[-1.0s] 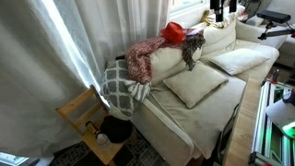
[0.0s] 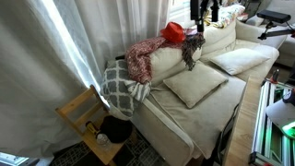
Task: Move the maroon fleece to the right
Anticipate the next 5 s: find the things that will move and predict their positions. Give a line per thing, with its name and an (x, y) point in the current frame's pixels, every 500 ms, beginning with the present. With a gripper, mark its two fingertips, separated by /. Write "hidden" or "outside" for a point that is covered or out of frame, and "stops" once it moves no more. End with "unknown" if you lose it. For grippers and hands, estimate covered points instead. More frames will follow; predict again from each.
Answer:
maroon patterned fleece: (145, 56) (145, 56) (145, 56) (145, 56) (145, 56) (145, 56) (145, 56) (145, 56) (147, 53) (148, 48) (150, 42)
gripper: (214, 22)/(201, 32) (172, 46)/(156, 52) (157, 53)/(141, 55) (153, 55)/(138, 57) (144, 64)/(129, 65) (137, 70)/(124, 69) (136, 70)/(125, 68) (134, 68)/(130, 68) (134, 63)/(133, 63) (137, 28)/(136, 28) (141, 19)/(140, 19)

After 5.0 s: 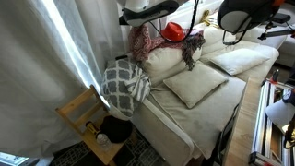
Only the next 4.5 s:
maroon patterned fleece: (150, 42) (154, 39) (160, 37) (161, 37) (164, 37) (168, 38) (169, 39) (169, 41) (171, 46) (171, 48)
gripper: (141, 19)/(140, 19) (154, 15)/(153, 15) (169, 12)/(168, 12) (167, 13)/(167, 13) (182, 16)/(181, 16) (191, 19)/(191, 19) (190, 24)/(189, 23) (187, 24)/(187, 23) (182, 26)/(181, 22) (189, 24)/(184, 23)

